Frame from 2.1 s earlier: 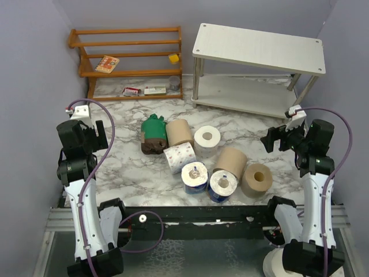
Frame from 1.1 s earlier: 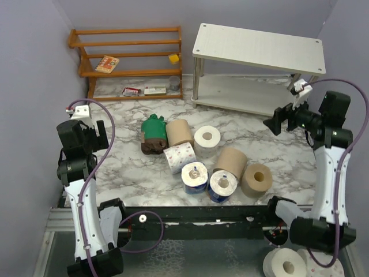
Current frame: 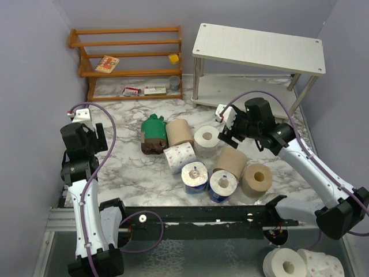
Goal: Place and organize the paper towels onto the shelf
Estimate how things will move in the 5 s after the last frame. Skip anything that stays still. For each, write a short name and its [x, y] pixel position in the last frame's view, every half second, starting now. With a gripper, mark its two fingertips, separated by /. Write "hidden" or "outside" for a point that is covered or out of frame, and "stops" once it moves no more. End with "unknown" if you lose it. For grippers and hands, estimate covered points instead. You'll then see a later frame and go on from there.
white paper roll: [207, 141] [207, 141] [207, 141] [207, 141] [207, 141] [208, 143] [213, 124] [215, 102] [213, 86] stops
robot's right gripper: [222, 139]/[229, 121] [205, 149]/[209, 132] [202, 148]/[206, 132] [203, 145]/[206, 134] [204, 144]/[206, 138] [206, 145]/[208, 139] [209, 131]/[211, 126] [221, 98]/[224, 93] [210, 82]/[214, 77] [206, 86]/[209, 82] [204, 85]/[210, 78]

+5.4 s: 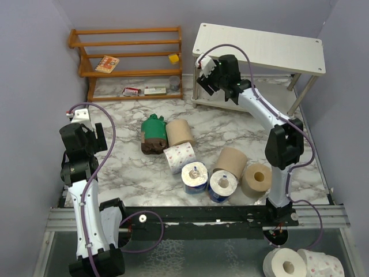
blue-wrapped paper roll: [195, 177] [195, 177] [195, 177] [195, 177] [195, 177] [195, 177] [200, 170] [217, 140] [231, 103] [232, 88] [232, 87]
robot's right gripper: [204, 86]/[213, 74] [206, 116]/[210, 100] [205, 185]/[200, 169] [201, 193]/[196, 177] [199, 192]/[194, 177] [197, 186]/[195, 182] [198, 182]/[198, 180] [219, 142]/[219, 139] [224, 107]/[225, 105] [229, 92]/[230, 90] [229, 93]/[230, 91]

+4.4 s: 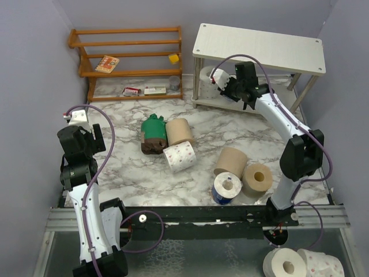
robot's left gripper: [76, 143]/[97, 138] [77, 143]/[98, 138] [77, 143]/[98, 138] [77, 143]/[98, 138] [77, 143]/[98, 138] [77, 143]/[98, 139] [68, 148]/[89, 142] [66, 150]/[87, 142] stops
robot's right gripper: [227, 93]/[228, 91] [229, 93]/[230, 91] [229, 92]/[232, 87] [228, 90]/[232, 83] [226, 98]/[236, 77] [232, 165]/[229, 142] [237, 197]/[227, 175] [239, 201]/[231, 183] [235, 201]/[228, 185] [233, 203]/[226, 187] [230, 203]/[225, 186]

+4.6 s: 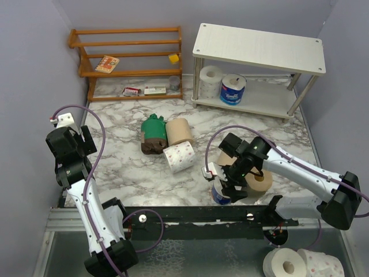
blue-wrapped paper roll: [226, 188] [222, 183] [219, 178] [215, 173] [223, 144] [249, 110] [256, 101] [255, 99] stops
brown paper roll: [233, 160] [234, 159] [234, 158] [235, 157] [247, 151] stops
robot's right gripper: [231, 202]/[225, 185] [230, 203]/[225, 188] [227, 196]/[226, 191] [220, 181]/[219, 176] [226, 151]/[227, 146] [246, 116]/[248, 111] [252, 104]/[254, 101] [252, 101]/[255, 98] [252, 97]/[257, 91] [253, 98]/[263, 85] [248, 110]/[260, 90]

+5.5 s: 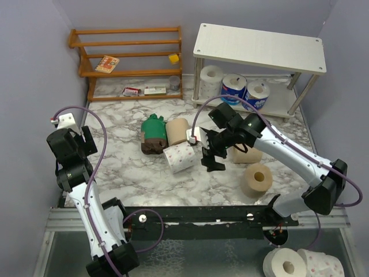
floral-print paper roll: [180, 157] [180, 157] [180, 157] [179, 157] [176, 157] [174, 157] [175, 159] [189, 159] [187, 158] stops
robot's right gripper: [207, 170]/[205, 149] [191, 160]/[194, 149] [192, 161]/[195, 154] [190, 161]/[193, 156] [188, 157]/[190, 153] [185, 158]/[186, 155] [188, 153]/[188, 153] [216, 132]/[217, 131] [203, 151]/[205, 140] [200, 156]/[201, 147] [199, 159]/[199, 150]

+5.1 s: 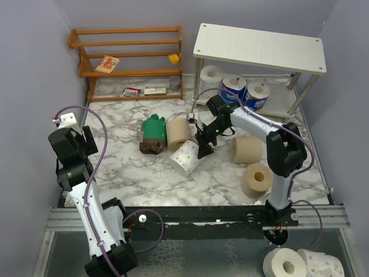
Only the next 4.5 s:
floral-print paper roll: [186, 158] [184, 160] [183, 162] [182, 164] [181, 164] [183, 154] [205, 133] [243, 122] [256, 115] [269, 108]
robot's right gripper: [197, 158]/[197, 150] [196, 162]/[194, 157] [200, 171]/[199, 166] [195, 165]/[195, 160] [194, 167]/[193, 165] [193, 163]/[193, 162] [221, 135]/[221, 132] [259, 129]/[260, 127] [271, 123]/[271, 120] [282, 111]/[282, 109]

